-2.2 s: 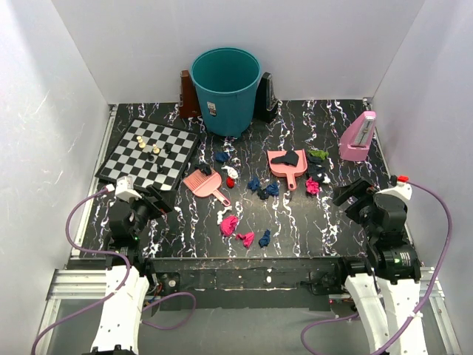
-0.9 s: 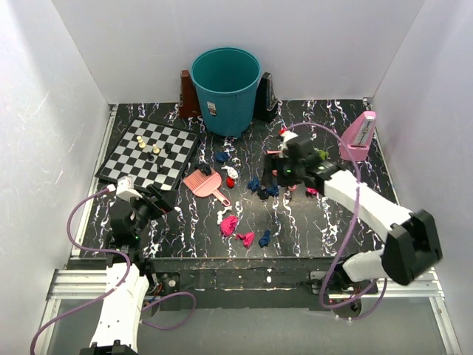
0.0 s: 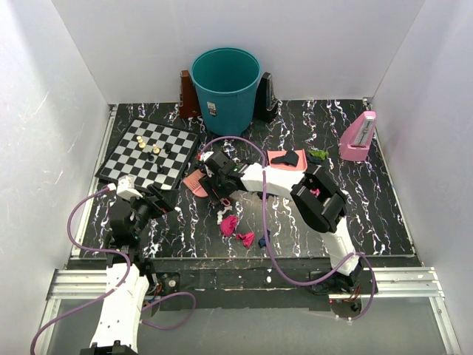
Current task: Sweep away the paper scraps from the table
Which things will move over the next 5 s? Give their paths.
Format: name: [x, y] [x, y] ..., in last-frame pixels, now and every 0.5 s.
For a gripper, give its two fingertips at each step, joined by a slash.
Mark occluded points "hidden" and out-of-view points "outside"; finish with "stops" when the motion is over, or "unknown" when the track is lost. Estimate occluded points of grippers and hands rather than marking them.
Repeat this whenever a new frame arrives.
pink hand brush: [205, 186] [205, 185] [211, 181] [227, 176] [228, 176] [234, 178] [263, 188] [259, 188] [254, 185] [250, 174] [246, 156]
small black paper scrap: [203, 169] [203, 168] [211, 165] [236, 165] hidden hidden [250, 167] [250, 167] hidden hidden hidden
robot's left gripper: [161, 196]/[178, 190] [161, 197]/[178, 190] [162, 197]/[178, 191] [162, 197]/[179, 191] [162, 197]/[179, 191] [167, 196]/[183, 191] [199, 179]/[212, 173] [224, 190]/[240, 180] [245, 192]/[253, 185] [248, 185]/[249, 184] [245, 161]/[245, 161]
robot's right gripper: [212, 200]/[225, 191] [217, 196]/[221, 193] [215, 184]/[219, 182] [239, 188]/[242, 189] [232, 181]/[235, 183] [248, 186]/[252, 186] [275, 204]/[279, 202] [270, 201]/[275, 199] [263, 201]/[267, 198] [256, 198]/[274, 190] [278, 183]/[292, 181]

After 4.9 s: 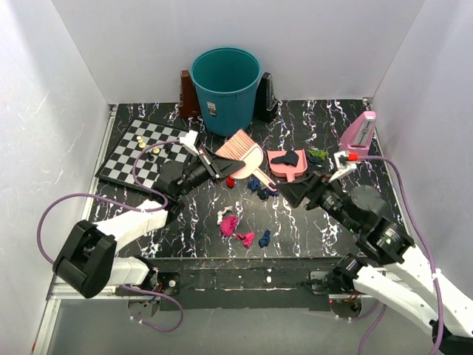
pink hand brush: [245, 158] [249, 149] [249, 147] [256, 147] [278, 147] [306, 155] [323, 173] [328, 185] [341, 191] [350, 192] [345, 191]
robot's left gripper: [245, 164]/[245, 163] [249, 154]/[249, 153] [248, 155]/[248, 154] [248, 155]/[248, 155] [250, 159]/[247, 156] [238, 163]/[246, 160] [248, 152]/[262, 148] [279, 183]/[303, 182] [275, 182]/[301, 182] [277, 183]/[295, 184] [275, 188]/[281, 189]
robot's right gripper: [276, 183]/[291, 181] [271, 173]/[280, 174] [262, 171]/[265, 172] [262, 169]/[264, 169] [270, 168]/[270, 168] [323, 173]/[324, 174] [321, 184]/[322, 184] [330, 192]/[331, 193] [340, 203]/[341, 203] [355, 207]/[356, 207] [352, 205]/[353, 206]

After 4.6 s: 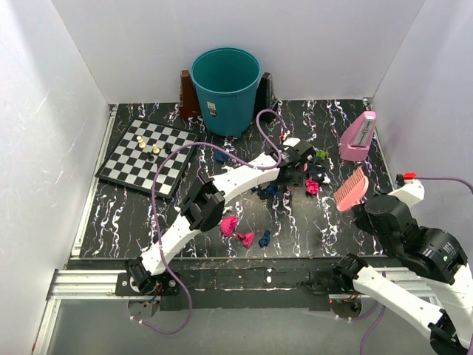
pink hand brush: [353, 192] [343, 191] [335, 191] [325, 189] [317, 190] [316, 191] [317, 191] [292, 179] [253, 161] [223, 147] [244, 162]
pink dustpan: [287, 166] [286, 165] [280, 161] [274, 137] [261, 79] [252, 61] [251, 49] [227, 74] [189, 117] [156, 154] [158, 152]
large black paper scrap: hidden hidden hidden [273, 126] [259, 80] [244, 72] hidden hidden hidden hidden hidden
small black paper scrap: hidden hidden hidden [251, 169] [251, 169] [251, 169] [251, 169] [251, 169] [251, 169] [253, 169] [261, 174]
blue paper scrap: [222, 157] [222, 157] [222, 157] [222, 157] [222, 157] [222, 157] [222, 157] [222, 157] [222, 157] [225, 159] [249, 172]
white paper scrap: hidden hidden hidden [231, 172] [231, 172] [231, 172] [231, 172] [231, 172] [231, 172] [232, 173] [242, 183]
robot's left gripper: [280, 184]/[294, 185] [271, 189]/[277, 191] [266, 182]/[272, 184] [253, 169]/[259, 171] [246, 112]/[252, 111] [245, 90]/[246, 85] [247, 82]/[246, 77] [224, 105]/[227, 104] [168, 186]/[174, 184] [159, 189]/[165, 187] [161, 187]/[167, 185]
robot's right gripper: [356, 207]/[357, 207] [347, 205]/[348, 205] [338, 203]/[339, 203] [329, 201]/[330, 202] [322, 202]/[323, 202] [321, 203]/[322, 203] [322, 203]/[323, 204] [299, 192]/[300, 192] [259, 172]/[260, 173] [222, 147]/[222, 148] [244, 163]/[245, 163]

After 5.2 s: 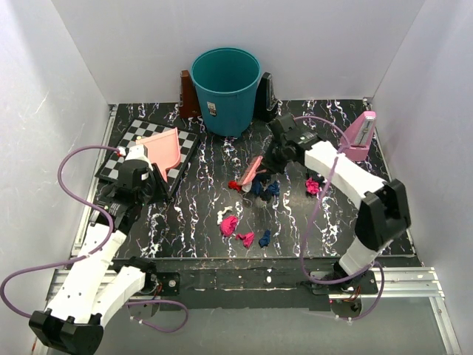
pink hand brush: [253, 169] [209, 207] [233, 212] [259, 177] [242, 220] [257, 229] [263, 181] [219, 178] [242, 174] [280, 155] [293, 145]
pink dustpan: [160, 152] [156, 150] [156, 149] [156, 149] [157, 149] [159, 149] [159, 149] [159, 149] [160, 150] [190, 168] [216, 184]
small black paper scrap: [265, 176] [265, 175] hidden hidden hidden hidden hidden hidden hidden [284, 149] [284, 150]
blue paper scrap: [259, 177] [257, 175] [258, 175] hidden hidden [264, 151] hidden hidden [271, 152] [267, 152] [265, 152]
white paper scrap: [246, 188] [243, 193] hidden hidden hidden hidden hidden [263, 158] [268, 160] [271, 158] [272, 158]
red paper scrap: [234, 185] hidden [232, 185] [235, 182] [236, 182] [236, 182] [236, 182] [236, 182] hidden [279, 176] [279, 176]
blue paper scrap: [256, 187] [256, 187] [258, 188] [272, 176] hidden hidden [273, 176] [273, 175] [273, 175] [281, 173] [284, 172]
small black paper scrap: [265, 195] [265, 195] [265, 195] [294, 175] hidden hidden hidden hidden [296, 172] stops
blue paper scrap: [273, 189] [273, 189] [273, 189] [303, 178] hidden hidden hidden hidden [305, 177] stops
thin white paper scrap: [223, 213] [223, 213] hidden hidden hidden hidden hidden [253, 166] [260, 167] [278, 164] [284, 163]
large magenta paper scrap: [228, 225] [228, 225] hidden [284, 180] [283, 182] [283, 183] [284, 183] [285, 183] [286, 183] [289, 185] [290, 185]
twisted magenta paper scrap: [245, 238] [245, 238] [247, 238] [247, 232] hidden hidden [292, 190] stops
blue paper scrap: [265, 238] [265, 238] [265, 238] [265, 238] [265, 238] [267, 233] [307, 210] [311, 208] stops
robot's left gripper: [162, 187]/[168, 185] [158, 186]/[164, 185] [158, 186]/[164, 184] [158, 186]/[164, 184] [159, 186]/[165, 184] [160, 186]/[166, 185] [160, 186]/[166, 185] [160, 186]/[166, 185] [161, 186]/[167, 185] [178, 192]/[184, 192] [200, 205]/[206, 207]
robot's right gripper: [258, 171]/[259, 171] [221, 197]/[221, 197] [242, 208]/[243, 207] [267, 170]/[268, 170] [249, 212]/[250, 211] [265, 224]/[265, 223] [266, 176]/[267, 175] [224, 174]/[225, 174] [249, 170]/[249, 170] [286, 164]/[287, 164] [305, 154]/[306, 153]

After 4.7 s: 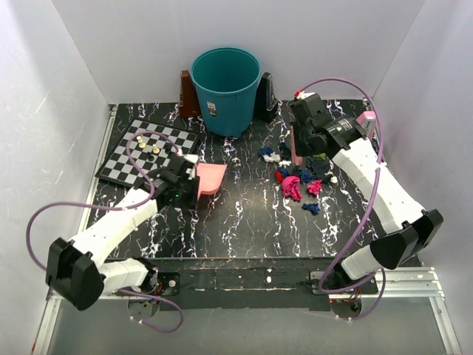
pink hand brush: [297, 146] [290, 144] [278, 143] [266, 149] [272, 151] [262, 153] [259, 151] [261, 147] [263, 143] [279, 142] [297, 148]
pink dustpan: [207, 180] [223, 187] [239, 194] [242, 193] [243, 193] [245, 193] [245, 193] [245, 193] [245, 194] [246, 180] [249, 155]
small black paper scrap: [284, 149] [284, 151] [279, 157] [261, 173] [259, 180] [253, 190] [250, 195] [249, 195] [249, 195] [251, 182] [254, 159]
white paper scrap: [272, 158] [272, 158] [268, 161] [252, 175] [248, 182] hidden hidden hidden hidden hidden hidden
red paper scrap: [279, 176] [279, 176] [278, 177] [275, 182] [272, 186] stops
thin white paper scrap: [284, 163] [284, 163] [282, 165] [272, 176] [264, 188] [262, 183] stops
robot's left gripper: [191, 204]/[197, 205] [209, 204]/[214, 207] [214, 208]/[219, 211] [220, 206]/[224, 209] [220, 207]/[225, 210] [220, 207]/[225, 210] [220, 208]/[225, 211] [220, 208]/[225, 211] [220, 208]/[225, 211] [218, 202]/[223, 205] [220, 181]/[225, 184]
robot's right gripper: [301, 150]/[302, 150] [303, 141]/[304, 141] [279, 145]/[280, 144] [270, 143]/[270, 143] [277, 154]/[277, 153] [260, 167]/[261, 166] [274, 141]/[275, 141] [262, 153]/[263, 152] [261, 157]/[262, 156] [290, 143]/[291, 142] [305, 154]/[306, 154]

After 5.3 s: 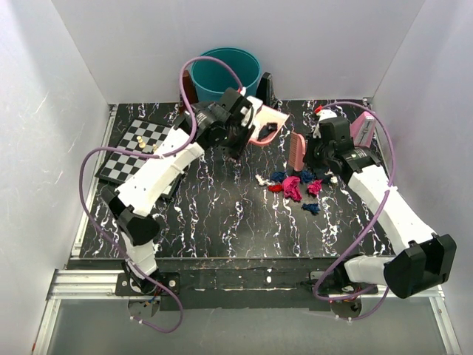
pink hand brush: [300, 152] [300, 154] [300, 154] [300, 153] [300, 155] [322, 168] [315, 167] [306, 163] [298, 159] [294, 158] [291, 157]
pink dustpan: [265, 126] [262, 92] [256, 60] [238, 46] [239, 55] [246, 138] [242, 170] [239, 185] [237, 200] stops
red paper scrap: [275, 188] [275, 188] [275, 188] [275, 188] [275, 188] [275, 188] [271, 191] [267, 194] [263, 197] [263, 204] [262, 210]
blue paper scrap: [278, 177] [278, 177] [278, 177] [278, 177] [278, 177] [278, 177] [276, 176] [274, 175] [272, 174] [271, 178] [269, 182]
small black paper scrap: [296, 172] [296, 172] [296, 172] [296, 172] [296, 172] [296, 172] [295, 172] [293, 174] [290, 175] [285, 176] [279, 178]
thin white paper scrap: [262, 180] [262, 180] [262, 180] [262, 180] [262, 180] [262, 180] [261, 182] [260, 183] [259, 185] [256, 189] [252, 193]
large magenta paper scrap: [290, 185] [290, 185] [290, 185] [290, 185] [290, 185] [290, 185] [286, 186] [280, 186] [275, 187] [272, 192] [270, 197]
twisted magenta paper scrap: [294, 193] [294, 193] [294, 193] [294, 193] [294, 193] [294, 193] [290, 193] [285, 194] [280, 195] stops
round magenta paper scrap: [314, 188] [314, 188] [314, 188] [314, 188] [314, 188] [313, 189] [305, 188] [296, 187] [287, 186] stops
robot's left gripper: [234, 153]/[240, 156] [235, 115]/[241, 115] [253, 83]/[255, 79] [243, 75]/[241, 70] [238, 93]/[239, 88] [225, 169]/[230, 170] [210, 194]/[215, 198] [212, 204]/[217, 209] [210, 210]/[215, 214] [212, 213]/[216, 217] [214, 213]/[218, 217]
robot's right gripper: [306, 159]/[307, 159] [308, 159]/[309, 159] [307, 163]/[308, 163] [307, 162]/[308, 162] [308, 164]/[309, 164] [326, 173]/[327, 173] [315, 185]/[316, 185] [291, 175]/[292, 175] [301, 158]/[302, 158] [268, 171]/[269, 171] [284, 154]/[285, 153]

